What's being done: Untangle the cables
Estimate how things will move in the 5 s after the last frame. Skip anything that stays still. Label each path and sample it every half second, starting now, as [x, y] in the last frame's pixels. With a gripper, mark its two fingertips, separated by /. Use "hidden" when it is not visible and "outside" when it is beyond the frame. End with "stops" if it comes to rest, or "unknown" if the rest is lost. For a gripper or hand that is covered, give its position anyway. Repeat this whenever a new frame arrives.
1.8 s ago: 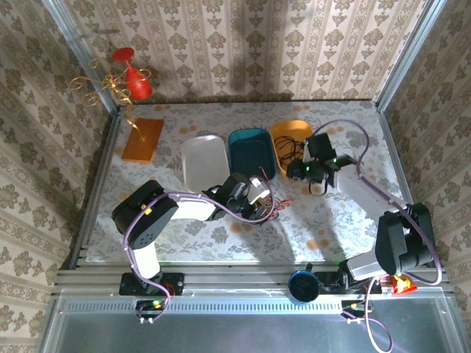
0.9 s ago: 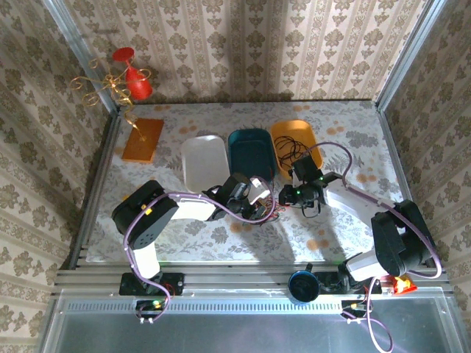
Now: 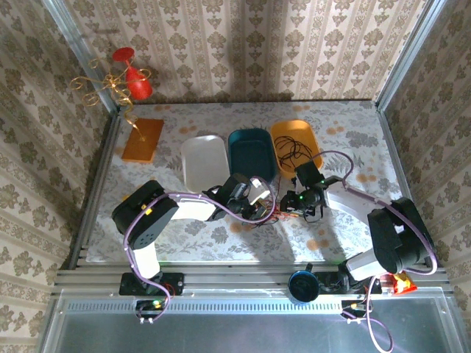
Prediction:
black cable: [274, 208] [276, 208] [278, 207] [304, 180] [334, 150] [333, 139] [315, 137] [298, 135] [297, 144] [295, 152] [295, 153]
robot's right gripper: [282, 210]/[290, 212] [285, 213]/[290, 215] [295, 211]/[295, 211] [310, 186]/[311, 186] [352, 153]/[353, 153] [374, 122]/[375, 123] [337, 107]/[338, 108] [316, 131]/[316, 131] [319, 150]/[320, 150] [310, 155]/[314, 157] [314, 148]/[324, 152]

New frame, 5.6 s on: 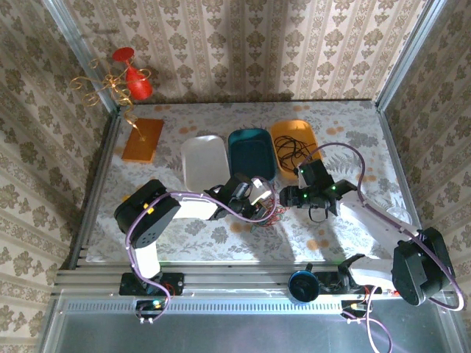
red cable: [277, 207] [277, 207] [277, 207] [276, 207] [275, 208] [274, 208] [275, 207] [281, 197] [290, 183] [287, 174] [277, 161]
red cable: [272, 212] [272, 212] [272, 212] [272, 212] [271, 213] [271, 213] [271, 213] [274, 209] [284, 199] [285, 200] [280, 197]
red cable: [278, 208] [277, 208] [277, 208] [276, 209] [275, 210] [274, 210] [275, 210] [277, 207] [287, 197] [287, 197] [280, 195]
green cable: [262, 215] [262, 215] [262, 215] [262, 216] [262, 216] [262, 217] [262, 217] [267, 213] [284, 201] [286, 204] [278, 202]
green cable: [264, 218] [264, 218] [264, 218] [264, 218] [264, 218] [264, 218] [264, 218] [269, 216] [288, 206] [290, 207] [282, 204]
green cable: [269, 213] [269, 213] [269, 213] [269, 213] [269, 213] [269, 213] [269, 213] [272, 210] [288, 200] [290, 204] [282, 201]
robot's left gripper: [261, 206]/[265, 210] [261, 206]/[265, 210] [261, 206]/[264, 210] [261, 206]/[264, 210] [261, 206]/[264, 210] [261, 206]/[265, 210] [261, 206]/[265, 210] [260, 204]/[266, 211] [260, 204]/[266, 212] [257, 197]/[266, 210] [272, 179]/[283, 196]
robot's right gripper: [283, 199]/[297, 199] [282, 203]/[295, 202] [281, 203]/[287, 203] [277, 206]/[286, 205] [274, 201]/[282, 199] [270, 209]/[278, 206] [275, 207]/[277, 206] [300, 180]/[300, 180] [329, 162]/[330, 163] [303, 160]/[304, 160] [284, 147]/[284, 147]

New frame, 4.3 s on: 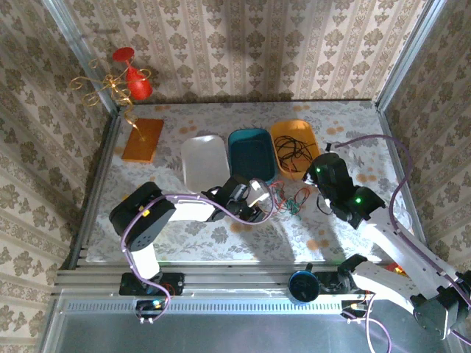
red cable: [291, 179] [277, 163] [277, 156] [294, 161] [309, 166] [319, 163] [350, 158] [366, 141] [314, 103] [265, 143] [252, 157]
red cable: [288, 200] [280, 199] [280, 194] [282, 194] [277, 196] [268, 201] [266, 199] stops
red cable: [291, 197] [279, 197] [281, 192] [283, 194] [277, 196] [266, 199] stops
green cable: [288, 204] [280, 204] [276, 198] [277, 194] [271, 197] [261, 201] [259, 199] [258, 200] [258, 202] [260, 206] [260, 207]
green cable: [293, 207] [283, 207] [278, 200] [279, 197] [274, 199] [265, 203] [263, 200] [261, 202] [263, 204] [265, 207] [266, 207]
green cable: [293, 204] [283, 204] [279, 197] [281, 192] [275, 194] [267, 199] [265, 196] [264, 198] [266, 201] [269, 204] [269, 204]
robot's left gripper: [257, 204]/[264, 213] [267, 182]/[278, 198] [276, 186]/[285, 198] [277, 194]/[278, 195] [259, 201]/[261, 205] [250, 207]/[250, 207] [246, 206]/[246, 207] [246, 207]/[246, 207] [242, 202]/[248, 208] [210, 183]/[230, 190] [202, 181]/[223, 186]
robot's right gripper: [316, 163]/[317, 163] [288, 150]/[289, 151] [285, 144]/[285, 144] [324, 150]/[324, 151] [335, 150]/[336, 151] [349, 140]/[350, 140] [403, 136]/[404, 137] [415, 106]/[415, 106] [321, 69]/[322, 69] [270, 110]/[270, 110] [258, 143]/[259, 143]

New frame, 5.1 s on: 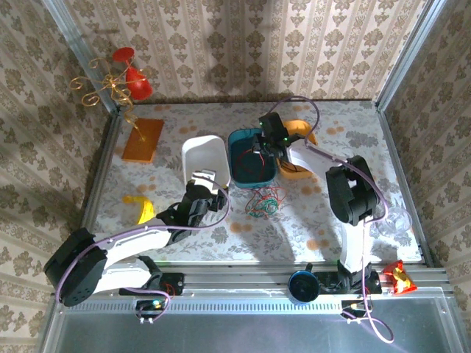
red cable: [263, 201] [265, 200] [266, 200] [272, 196] [297, 174] [323, 151] [322, 135] [272, 133] [245, 156] stops
robot's left gripper: [202, 181]/[223, 186] [209, 184]/[229, 191] [238, 187]/[253, 201] [252, 191]/[264, 205] [255, 194]/[265, 204] [252, 198]/[261, 207] [247, 201]/[257, 212] [231, 175]/[250, 187] [211, 182]/[231, 188] [213, 184]/[233, 190] [220, 185]/[240, 194]
robot's right gripper: [257, 143]/[258, 144] [256, 138]/[270, 138] [268, 170]/[280, 168] [276, 201]/[280, 201] [282, 190]/[283, 190] [317, 156]/[318, 157] [332, 138]/[333, 138] [273, 124]/[274, 124] [248, 155]/[249, 156] [250, 154]/[261, 155] [276, 148]/[287, 151]

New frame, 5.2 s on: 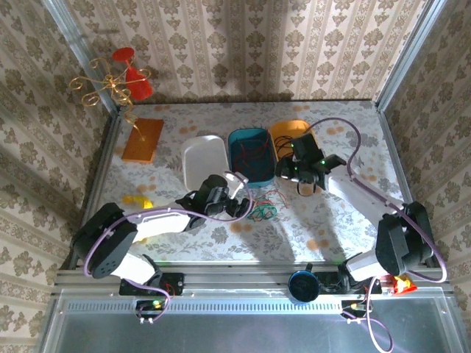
red cable: [268, 202] [268, 202] [268, 202] [267, 202] [265, 196] [263, 187] [261, 177] [234, 149] [233, 141] [247, 147] [251, 150]
green cable: [257, 212] [258, 212] [258, 212] [258, 211] [256, 206] [252, 198] [248, 190] [231, 202] [223, 204] stops
robot's left gripper: [235, 187]/[252, 200] [255, 196]/[264, 208] [260, 201]/[262, 205] [259, 200]/[264, 206] [258, 199]/[262, 204] [260, 201]/[261, 201] [246, 172]/[247, 172] [217, 140]/[217, 140] [215, 127]/[216, 127] [242, 133]/[242, 133] [241, 144]/[243, 144]
robot's right gripper: [279, 170]/[290, 173] [278, 190]/[289, 191] [274, 201]/[284, 202] [270, 211]/[280, 212] [272, 215]/[281, 215] [276, 214]/[279, 214] [281, 214]/[282, 214] [282, 214]/[282, 214] [282, 213]/[282, 214] [285, 213]/[286, 213] [287, 213]/[288, 213]

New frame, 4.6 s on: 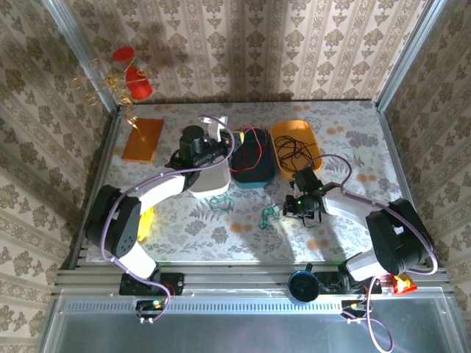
green cable: [265, 218] [264, 218] [264, 218] [264, 217] [262, 212] [258, 205] [256, 190] [255, 178] [256, 176] [257, 174] [258, 173]
green cable: [274, 211] [275, 209] [276, 208] [275, 204] [275, 202] [289, 199] [287, 203] [286, 206] stops
robot's left gripper: [242, 134]/[242, 134] [242, 145]/[246, 145] [239, 147]/[253, 151] [249, 194]/[259, 206] [267, 204]/[268, 206] [262, 197]/[263, 197] [253, 171]/[253, 171] [254, 170]/[254, 170] [255, 172]/[255, 172] [255, 173]/[255, 173] [246, 168]/[247, 168]
robot's right gripper: [286, 213]/[286, 213] [287, 213]/[288, 214] [288, 211]/[289, 212] [286, 206]/[287, 206] [288, 204]/[289, 204] [301, 201]/[302, 202] [294, 205]/[303, 207] [264, 191]/[271, 190] [255, 192]/[259, 192] [261, 187]/[262, 187] [292, 180]/[293, 180]

